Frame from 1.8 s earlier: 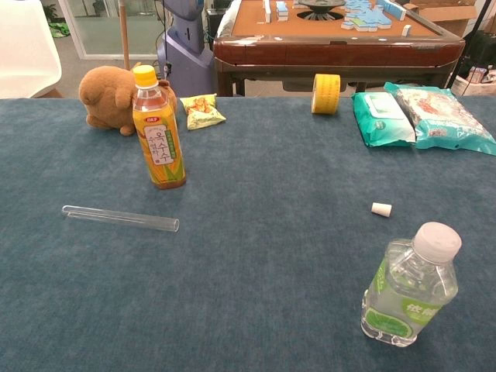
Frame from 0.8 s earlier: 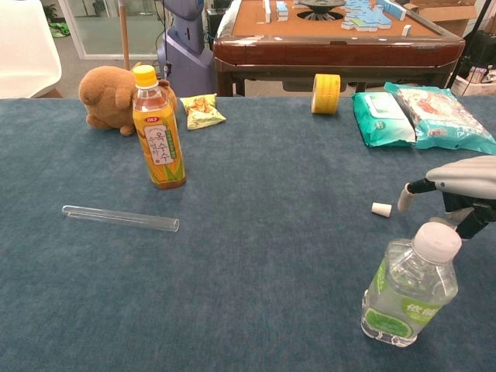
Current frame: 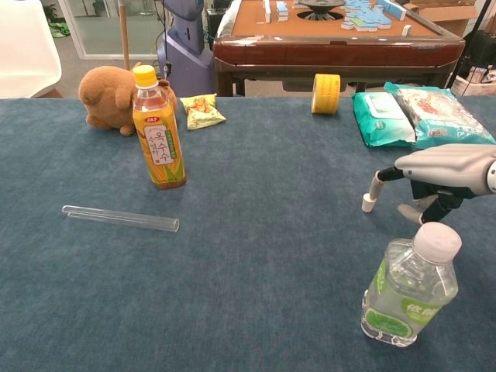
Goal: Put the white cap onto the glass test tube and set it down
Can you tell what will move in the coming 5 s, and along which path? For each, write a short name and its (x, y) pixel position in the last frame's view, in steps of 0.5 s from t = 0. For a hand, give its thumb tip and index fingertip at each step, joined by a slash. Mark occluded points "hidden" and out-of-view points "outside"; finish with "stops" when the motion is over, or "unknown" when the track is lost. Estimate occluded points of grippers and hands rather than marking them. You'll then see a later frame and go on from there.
glass test tube: (121, 219) (121, 219) (121, 219) (121, 219) (121, 219) (121, 219) (121, 219) (121, 218) (110, 209) (89, 201) (83, 205)
left robot hand: outside outside (47, 174)/(73, 145) (78, 193)/(101, 168) (114, 215)/(132, 194) (121, 223)/(135, 206) (118, 226)/(129, 212) (119, 224)/(127, 213) (108, 215)/(116, 205) (86, 209)/(95, 197) (80, 214)/(88, 201)
right robot hand: (399, 208)/(373, 198) (438, 159)/(407, 128) outside outside outside outside outside outside outside (467, 162)/(457, 132) (408, 190)/(399, 168)

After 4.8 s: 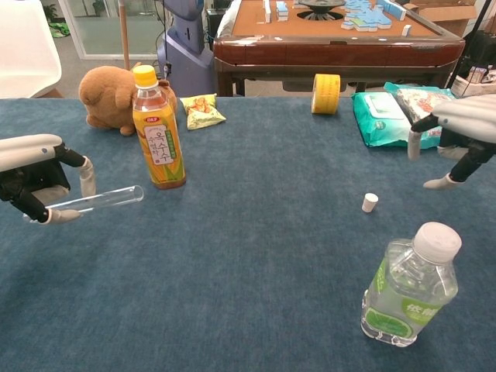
glass test tube: (84, 205) (81, 206) (79, 206) (77, 208) (75, 208) (76, 199) (87, 175) (117, 155) (144, 156) (165, 159) (168, 158)
small white cap: (370, 203) (370, 203) (370, 203) (370, 203) (370, 203) (363, 196) (329, 158) (264, 95) (226, 90) (223, 99) (224, 103)
left robot hand: (81, 214)/(89, 201) (79, 215)/(87, 201) (76, 216)/(85, 202) (75, 217)/(84, 203) (74, 218)/(82, 204) (74, 209)/(83, 195) (85, 185)/(93, 171) (113, 167)/(122, 153) (140, 168)/(148, 156) (159, 171)/(166, 158) (162, 170)/(169, 158)
right robot hand: (425, 185)/(414, 159) (382, 198)/(377, 181) (367, 206)/(365, 192) (367, 208)/(366, 195) (367, 206)/(367, 195) (358, 198)/(360, 188) (326, 160)/(327, 150) (261, 96)/(260, 84) (221, 92)/(222, 80) (217, 101)/(220, 89) (220, 106)/(222, 94)

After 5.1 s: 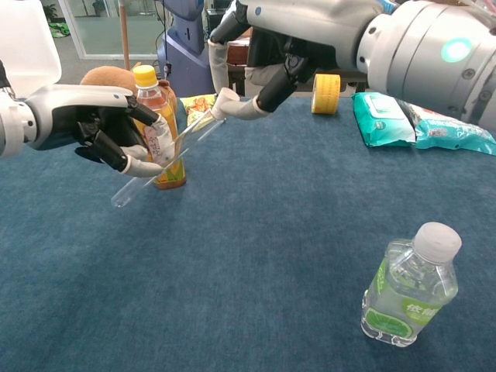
glass test tube: (168, 158) (169, 159) (162, 155) (153, 155) (145, 153) (131, 181) (144, 207) (151, 223) stops
small white cap: (225, 104) (222, 107) (219, 112) (217, 116) (209, 126) (195, 178) (206, 215) (212, 230) stops
left robot hand: (163, 170)/(170, 158) (164, 170)/(171, 158) (161, 163)/(168, 152) (157, 160)/(163, 151) (146, 161)/(153, 152) (134, 189)/(140, 178) (149, 215)/(153, 203) (150, 224)/(163, 208) (111, 195)/(129, 176) outside outside
right robot hand: (220, 107)/(222, 95) (217, 111)/(219, 98) (211, 116)/(215, 104) (211, 122)/(210, 101) (217, 134)/(189, 72) (296, 87)/(268, 21) (367, 65)/(347, 2) (396, 54)/(384, 0) (463, 58)/(462, 0) outside outside

